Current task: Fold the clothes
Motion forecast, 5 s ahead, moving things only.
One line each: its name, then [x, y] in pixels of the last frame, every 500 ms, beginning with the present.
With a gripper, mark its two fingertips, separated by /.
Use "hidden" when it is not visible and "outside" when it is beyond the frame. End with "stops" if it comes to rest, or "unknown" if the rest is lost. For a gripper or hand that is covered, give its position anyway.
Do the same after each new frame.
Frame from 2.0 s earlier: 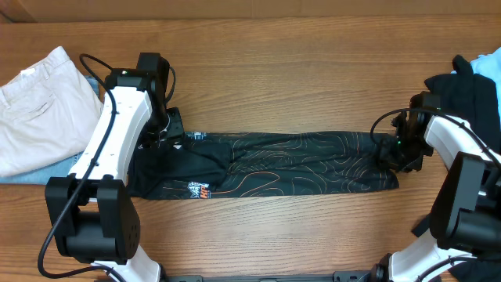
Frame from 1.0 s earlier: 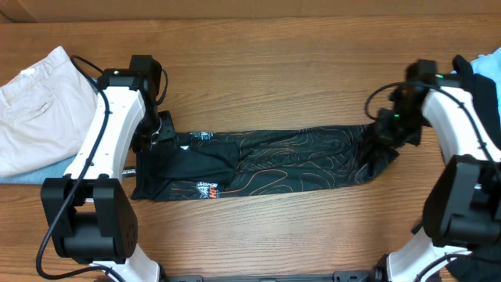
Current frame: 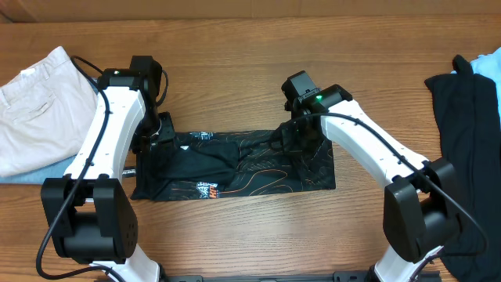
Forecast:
robot's right gripper: [292, 152]/[293, 152] [285, 157]/[285, 157] [280, 159]/[281, 159] [262, 162]/[272, 159] [286, 164]/[300, 161] [287, 173]/[302, 169] [284, 176]/[296, 173] [292, 184]/[297, 182] [277, 188]/[285, 184] [289, 172]/[302, 168] [287, 174]/[288, 174]

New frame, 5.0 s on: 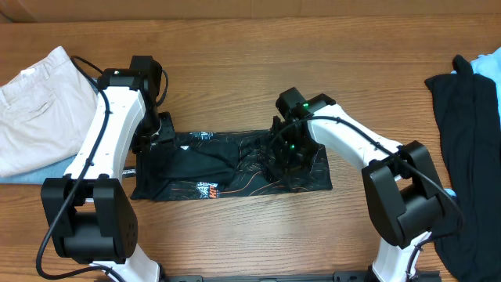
robot's right gripper: [287, 174]/[288, 174] [268, 201]/[272, 197] [261, 159]/[277, 149] [251, 154]/[272, 150] [258, 153]/[272, 153] [264, 146]/[265, 146] [261, 138]/[261, 138] [259, 149]/[272, 149] [241, 173]/[254, 173] [245, 171]/[258, 172] [252, 176]/[252, 176]

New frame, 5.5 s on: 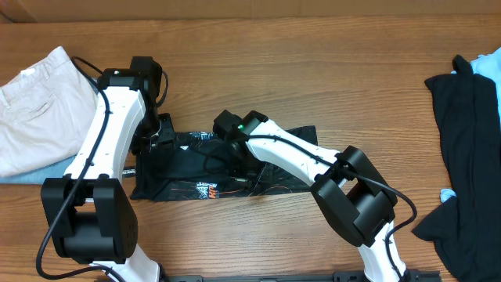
black patterned shirt: [227, 163] [227, 163] [228, 164] [228, 164] [228, 164] [229, 164] [217, 162] [202, 160] [215, 161] [224, 161] [232, 162]
robot's left gripper: [149, 154]/[164, 149] [149, 154]/[164, 149] [148, 154]/[164, 150] [126, 162]/[150, 153] [135, 177]/[159, 166] [144, 171]/[158, 164] [144, 158]/[144, 158] [129, 142]/[129, 141] [186, 146]/[186, 146] [217, 137]/[217, 137] [242, 141]/[242, 141]
robot's right gripper: [252, 189]/[252, 189] [255, 189]/[261, 189] [279, 140]/[289, 141] [312, 131]/[323, 132] [312, 131]/[323, 133] [312, 132]/[323, 133] [320, 128]/[330, 130] [333, 125]/[344, 126] [333, 126]/[344, 127] [330, 128]/[342, 129] [327, 130]/[339, 131]

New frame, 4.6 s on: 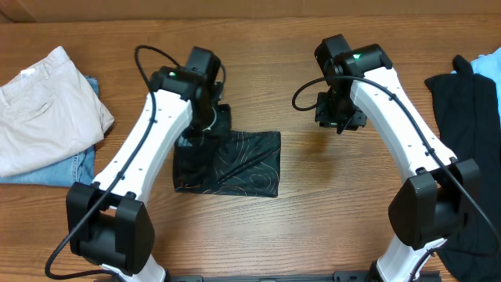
black patterned shirt: [225, 161] [234, 162] [237, 164] [237, 162] [236, 162] [236, 161] [236, 161] [236, 161] [238, 161] [241, 161] [242, 161]
robot's left gripper: [222, 137]/[222, 136] [245, 141]/[246, 141] [256, 141]/[259, 141] [253, 142]/[262, 142] [182, 124]/[193, 121] [174, 132]/[184, 129] [182, 137]/[192, 134] [182, 138]/[192, 135] [182, 137]/[192, 135] [185, 139]/[195, 137] [192, 136]/[205, 134]
robot's right gripper: [329, 128]/[342, 129] [327, 130]/[339, 131] [327, 130]/[339, 131] [327, 130]/[339, 131] [278, 129]/[289, 128] [228, 153]/[241, 148] [232, 150]/[248, 145] [249, 155]/[250, 155] [292, 140]/[296, 140] [283, 149]/[291, 147] [261, 159]/[270, 155]

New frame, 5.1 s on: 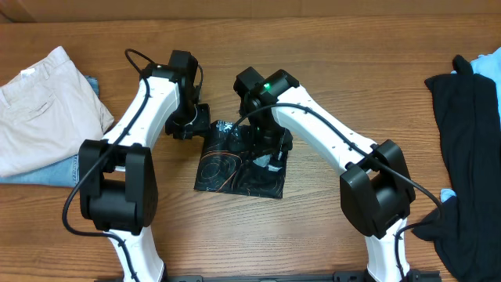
robot's left gripper: [192, 137]/[205, 135] [193, 140]/[206, 138] [193, 140]/[206, 138] [193, 140]/[206, 138] [193, 140]/[206, 138] [193, 140]/[206, 139] [194, 141]/[205, 140] [201, 98]/[216, 99] [204, 132]/[215, 133] [194, 157]/[200, 158] [195, 160]/[199, 160]
robot's right gripper: [256, 159]/[265, 155] [259, 175]/[270, 171] [268, 180]/[277, 177] [270, 183]/[278, 180] [277, 189]/[277, 189] [280, 181]/[280, 181] [285, 192]/[292, 189] [277, 188]/[284, 186] [271, 190]/[281, 188] [285, 177]/[294, 175] [293, 149]/[302, 146]

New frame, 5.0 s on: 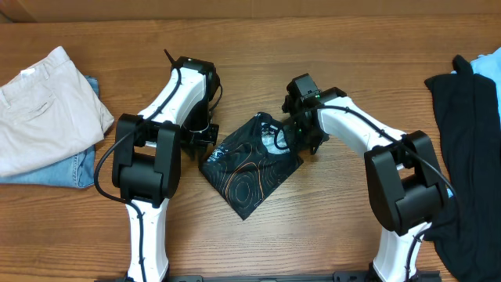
black patterned shirt: [251, 163] [251, 163] [251, 163] [251, 163] [252, 163] [254, 164] [231, 133] [191, 115] [186, 116] [163, 112] [146, 108]
robot's left gripper: [195, 160]/[199, 160] [203, 102]/[228, 106] [232, 116]/[254, 119] [242, 131]/[257, 129] [246, 133]/[262, 131] [256, 133]/[257, 133] [216, 102]/[216, 102] [180, 90]/[180, 90] [180, 87]/[180, 87] [164, 92]/[164, 92] [110, 80]/[110, 80]
robot's right gripper: [293, 149]/[302, 146] [304, 130]/[314, 127] [314, 127]/[326, 123] [315, 130]/[327, 126] [316, 131]/[328, 128] [316, 132]/[328, 129] [317, 134]/[329, 130] [317, 135]/[329, 132] [320, 141]/[332, 138] stops

